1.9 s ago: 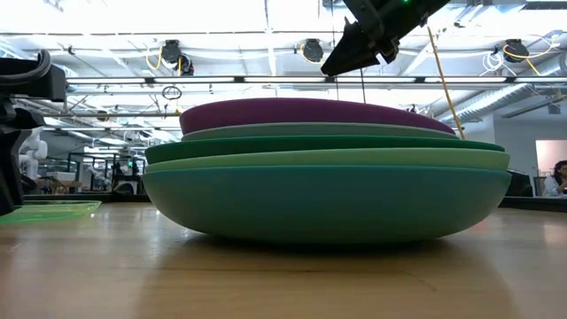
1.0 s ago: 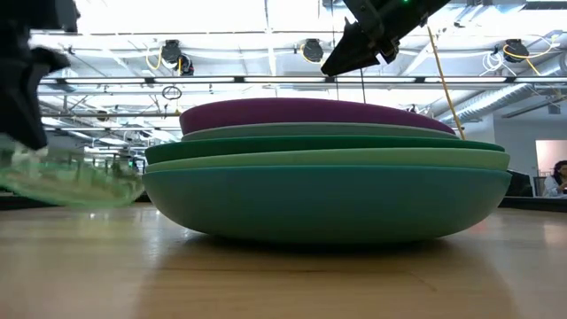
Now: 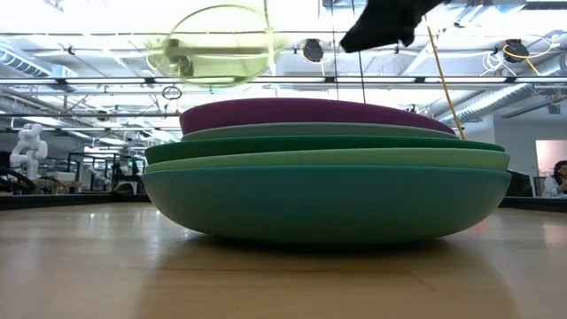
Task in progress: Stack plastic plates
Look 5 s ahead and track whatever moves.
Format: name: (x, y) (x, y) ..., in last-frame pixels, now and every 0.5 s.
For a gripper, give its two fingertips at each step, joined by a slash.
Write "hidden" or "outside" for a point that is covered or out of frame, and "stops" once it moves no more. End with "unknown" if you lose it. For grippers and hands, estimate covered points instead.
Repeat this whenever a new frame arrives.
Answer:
translucent green plate: (217, 46) (266, 61) hidden hidden hidden hidden hidden hidden hidden hidden hidden
robot's left gripper: outside outside (260, 6)/outside (267, 38)/(259, 28) (254, 78)/(245, 73) (216, 91)/(207, 89) (217, 55)/(212, 56) (204, 47)/(202, 47) (199, 52)/(196, 53) (196, 57)/(193, 58) (194, 59)/(192, 60)
robot's right gripper: (342, 46)/(346, 50) (365, 30)/(367, 36) (367, 28)/(368, 34) (367, 28)/(368, 34) (371, 36)/(373, 43) (379, 84)/(386, 90) (425, 138)/(434, 140) (439, 156)/(450, 157) (433, 190)/(438, 188) (424, 204)/(427, 203) (418, 206)/(421, 205)

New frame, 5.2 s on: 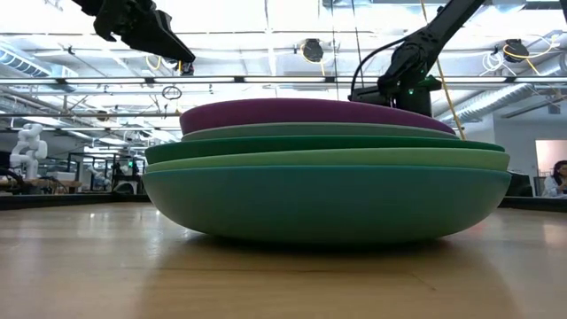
translucent pink plate: hidden hidden hidden (339, 107) (331, 92) (332, 98) (335, 109) (337, 117) hidden hidden hidden
robot's left gripper: (194, 59)/(192, 60) (194, 59)/(192, 60) (195, 59)/(192, 59) (195, 59)/(192, 59) (195, 59)/(192, 59) (195, 59)/(192, 59) (195, 59)/(192, 59) (195, 59)/(192, 59) (202, 55)/(201, 58) (199, 78)/(199, 80) (196, 83)/(195, 85)
robot's right gripper: (420, 206)/(422, 205) (423, 197)/(423, 197) (406, 159)/(406, 159) (367, 103)/(367, 103) (354, 101)/(354, 101) (367, 122)/(367, 122) (366, 118)/(369, 125) (363, 97)/(368, 115) (377, 96)/(386, 115) (359, 110)/(370, 126) (346, 119)/(353, 129)

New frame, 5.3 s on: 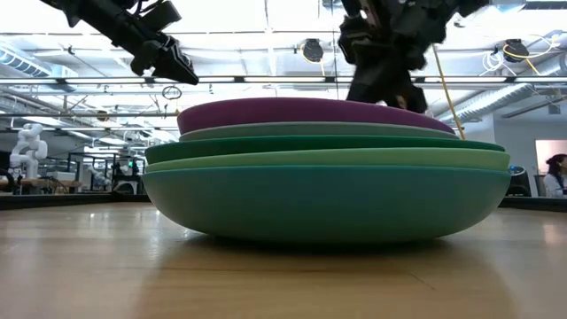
robot's left gripper: (197, 81)/(197, 83) (199, 79)/(198, 81) (199, 79)/(198, 81) (199, 79)/(198, 81) (199, 79)/(198, 81) (199, 79)/(198, 81) (199, 79)/(198, 81) (202, 75)/(200, 76) (201, 74)/(199, 75) (200, 76)/(198, 77) (208, 86)/(206, 87)
robot's right gripper: (347, 114)/(349, 116) (335, 100)/(335, 100) (383, 132)/(383, 132) (374, 134)/(374, 134) (360, 143)/(360, 143) (365, 121)/(365, 121) (356, 132)/(356, 132) (342, 142)/(342, 142) (361, 163)/(361, 163) (358, 189)/(358, 186) (352, 195)/(354, 191)

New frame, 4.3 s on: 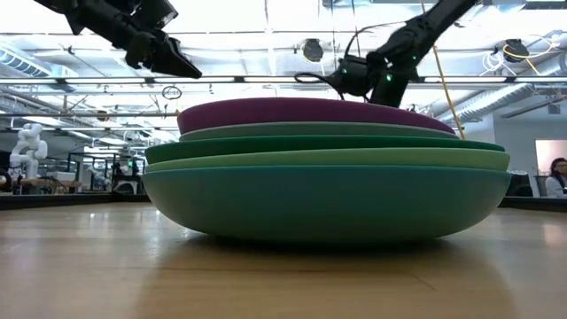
translucent orange plate: hidden hidden hidden hidden hidden hidden (297, 64) (304, 61) (312, 61) (320, 70) (324, 97)
robot's left gripper: (200, 76)/(198, 77) (204, 79)/(202, 80) (210, 91)/(208, 92) (210, 91)/(208, 92) (210, 90)/(209, 91) (212, 87)/(211, 87) (213, 85)/(212, 85) stops
robot's right gripper: (355, 175)/(356, 173) (354, 196)/(356, 192) (348, 204)/(351, 200) (348, 201)/(348, 201) (339, 182)/(339, 182) (318, 109)/(318, 109) (302, 16)/(302, 16) outside outside outside outside/(307, 6)

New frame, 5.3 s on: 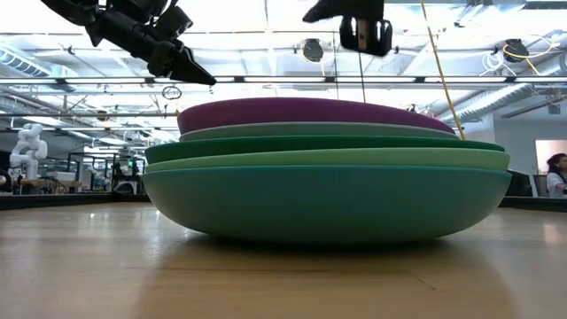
robot's right gripper: (304, 4)/(308, 23) (335, 145)/(336, 145) (309, 146)/(309, 146) (314, 79)/(314, 79) (347, 93)/(347, 93) (399, 143)/(399, 143) (406, 165)/(417, 164) (406, 188)/(418, 187) (414, 200)/(426, 198) (416, 204)/(424, 203) (406, 200)/(407, 200)

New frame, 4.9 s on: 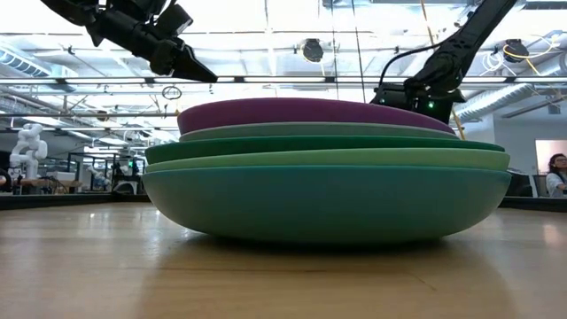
teal plate: (327, 204) (327, 204) (327, 204) (327, 204) (327, 204) (327, 204) (312, 203) (288, 202) (264, 201) (259, 200) (259, 200)
light green plate: (327, 183) (327, 183) (327, 183) (327, 183) (327, 183) (327, 183) (313, 184) (289, 186) (265, 188) (260, 188) (260, 188)
dark green plate: (325, 170) (325, 170) (325, 170) (325, 170) (325, 170) (325, 170) (311, 173) (288, 177) (265, 180) (260, 181) (260, 181)
grey plate: (320, 152) (320, 152) (320, 152) (320, 152) (320, 152) (320, 152) (308, 156) (288, 162) (266, 168) (260, 169) (260, 169)
purple plate: (315, 130) (315, 130) (315, 130) (315, 130) (315, 130) (315, 130) (303, 136) (285, 146) (263, 154) (258, 156) (258, 156)
robot's left gripper: (216, 79)/(215, 80) (219, 73)/(219, 72) (221, 68)/(221, 63) (222, 23)/(220, 15) outside outside (118, 95)/(100, 87) (135, 150)/(116, 148) (150, 131)/(136, 132) (167, 46)/(157, 45) (181, 54)/(175, 52)
robot's right gripper: (411, 202)/(411, 202) (368, 157)/(368, 157) (346, 87)/(346, 87) (367, 41)/(367, 41) (345, 74)/(334, 83) (381, 36)/(361, 60) outside (500, 239)/(468, 230) (356, 197)/(353, 190) (335, 125)/(333, 123) (375, 92)/(374, 92)

